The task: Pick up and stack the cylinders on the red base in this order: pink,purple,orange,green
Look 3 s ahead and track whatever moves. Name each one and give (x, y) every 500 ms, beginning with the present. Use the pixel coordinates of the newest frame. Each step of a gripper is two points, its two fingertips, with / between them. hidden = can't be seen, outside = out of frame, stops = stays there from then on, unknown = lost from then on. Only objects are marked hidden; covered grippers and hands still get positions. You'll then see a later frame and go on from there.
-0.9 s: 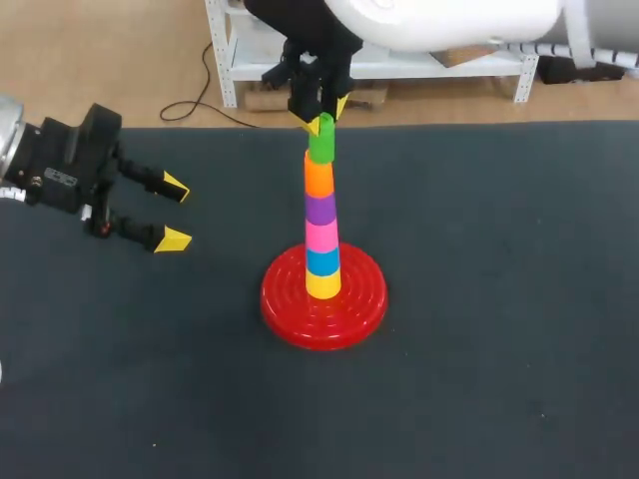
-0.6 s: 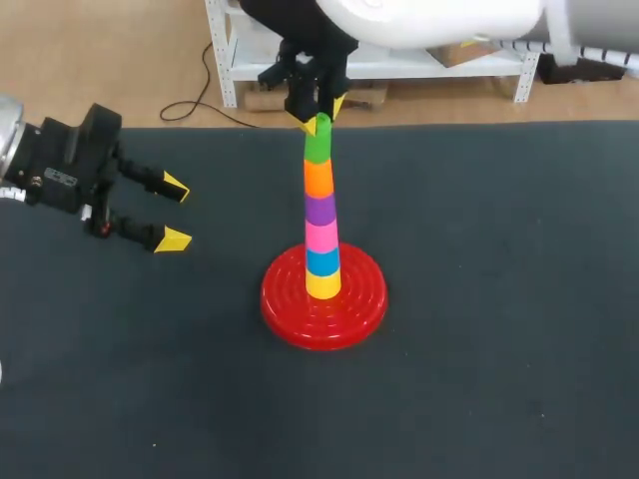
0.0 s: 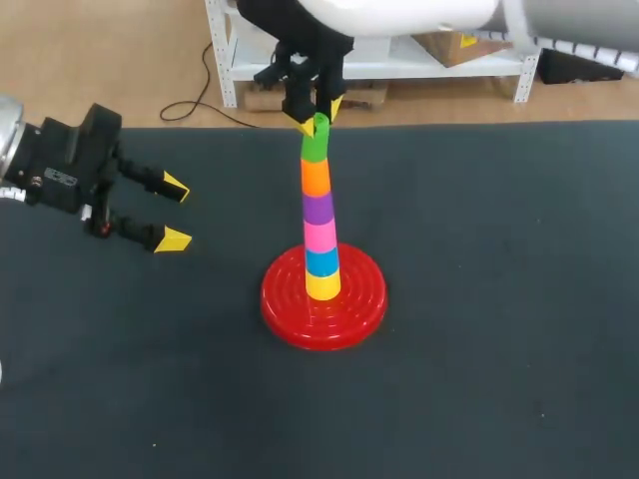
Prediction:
green cylinder: (315, 138) (312, 136) (307, 139) stops
robot's right gripper: (310, 132)/(324, 121) (306, 130)/(320, 118) (301, 139)/(316, 126) (303, 133)/(319, 120) (295, 131)/(310, 118) (295, 135)/(310, 121) (298, 139)/(313, 125)

